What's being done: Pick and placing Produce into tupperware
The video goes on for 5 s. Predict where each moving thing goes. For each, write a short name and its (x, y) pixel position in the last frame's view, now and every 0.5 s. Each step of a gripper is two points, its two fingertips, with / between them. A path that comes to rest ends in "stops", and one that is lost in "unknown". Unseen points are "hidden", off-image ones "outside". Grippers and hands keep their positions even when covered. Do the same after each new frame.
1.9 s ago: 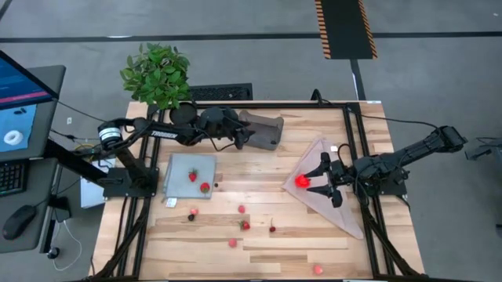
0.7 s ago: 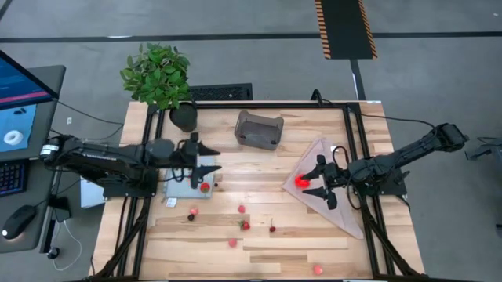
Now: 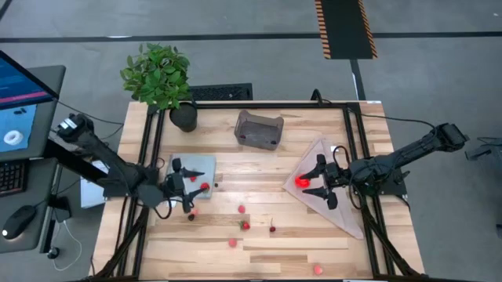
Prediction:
red strawberry: (205, 187) (205, 187) (205, 187) (206, 186) (206, 185) (206, 185) (208, 184) (211, 183) (214, 183) (232, 175) (241, 150)
robot's left gripper: (205, 175)/(208, 188) (205, 185)/(208, 197) (203, 189)/(207, 200) (204, 184)/(208, 194) (205, 184)/(208, 191) (206, 184)/(209, 192) (208, 182)/(211, 189) (209, 184)/(210, 184) (216, 182)/(216, 182) (233, 171)/(233, 171) (241, 145)/(241, 145)

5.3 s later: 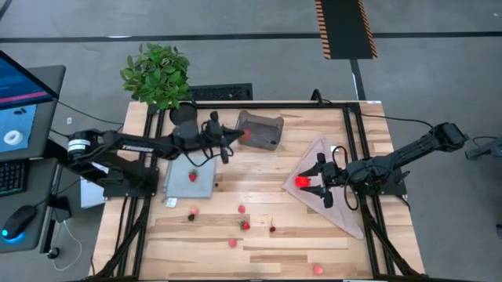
red strawberry: (246, 135) (237, 161) (218, 187) (240, 152) (247, 134) (248, 124) stops
robot's left gripper: (244, 131)/(244, 131) (237, 156)/(237, 156) (214, 187)/(214, 187) (243, 148)/(243, 148) (245, 120)/(245, 120) (247, 119)/(247, 119) (247, 117)/(249, 119) (253, 139)/(254, 143) (255, 178)/(254, 183) (251, 202)/(249, 208) (255, 199)/(255, 205)

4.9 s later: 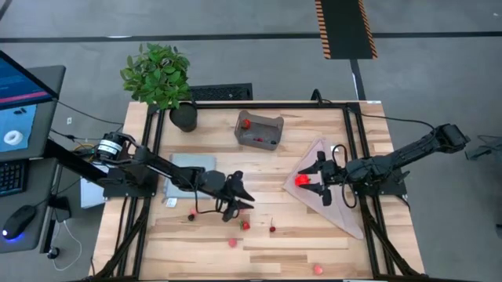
robot's left gripper: (255, 200)/(254, 206) (261, 204)/(261, 209) (265, 209)/(265, 214) (269, 213)/(269, 218) (270, 211)/(270, 216) (272, 215)/(272, 220) (270, 219)/(270, 223) (268, 220)/(268, 225) (269, 220)/(269, 225) (270, 223)/(270, 223) (271, 219)/(271, 223)

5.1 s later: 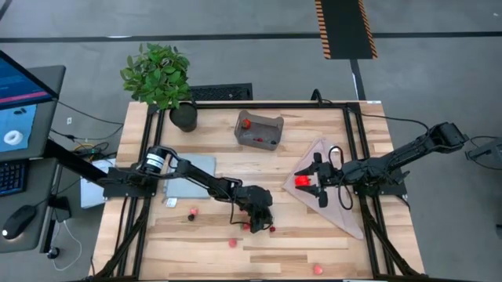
dark red cherry: (272, 228) (272, 228) (272, 228) (272, 228) (272, 227) (272, 227) (275, 203) (268, 161) (261, 143) (256, 129) (259, 131)
robot's left gripper: (271, 218)/(272, 223) (274, 217)/(275, 223) (275, 221)/(275, 226) (275, 218)/(276, 224) (275, 218)/(276, 223) (277, 220)/(277, 220) (279, 195)/(279, 195) (268, 154)/(268, 154) (255, 120)/(255, 120) (256, 121)/(256, 121) (255, 121)/(259, 126)

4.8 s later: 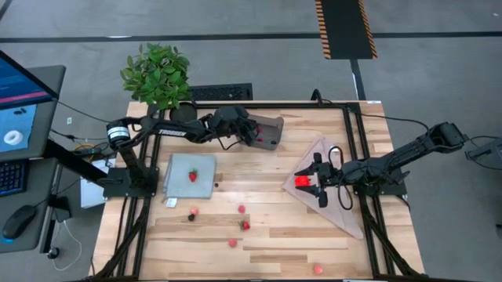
robot's left gripper: (255, 121)/(257, 124) (254, 121)/(259, 126) (251, 117)/(257, 123) (254, 117)/(259, 122) (252, 117)/(259, 126) (256, 124)/(265, 136) (257, 153)/(258, 169) (234, 171)/(230, 189) (226, 174)/(223, 193) stops
robot's right gripper: (295, 188)/(294, 174) (295, 188)/(294, 174) (295, 188)/(294, 174) (295, 188)/(294, 174) (295, 188)/(294, 174) (295, 188)/(294, 174) (295, 188)/(295, 175) (295, 182)/(294, 169) (279, 196)/(278, 182) (263, 216)/(263, 202) (270, 225)/(271, 212)

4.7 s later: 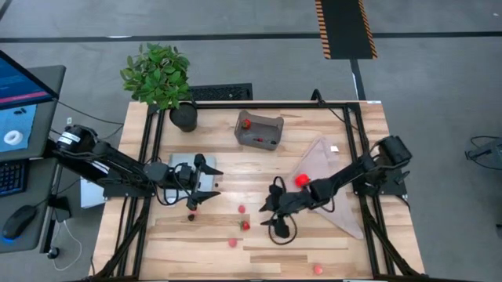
robot's left gripper: (224, 173)/(221, 191) (224, 173)/(222, 191) (224, 173)/(222, 191) (224, 183)/(219, 201) (224, 188)/(217, 205) (224, 190)/(217, 207) stops
robot's right gripper: (261, 224)/(260, 211) (283, 233)/(285, 221) (302, 254)/(309, 245) (305, 270)/(317, 267) (306, 271)/(319, 268) (318, 273)/(333, 272) (318, 280)/(331, 279) (322, 273)/(325, 273) (308, 249)/(312, 248) (276, 194)/(279, 193) (265, 147)/(268, 146)

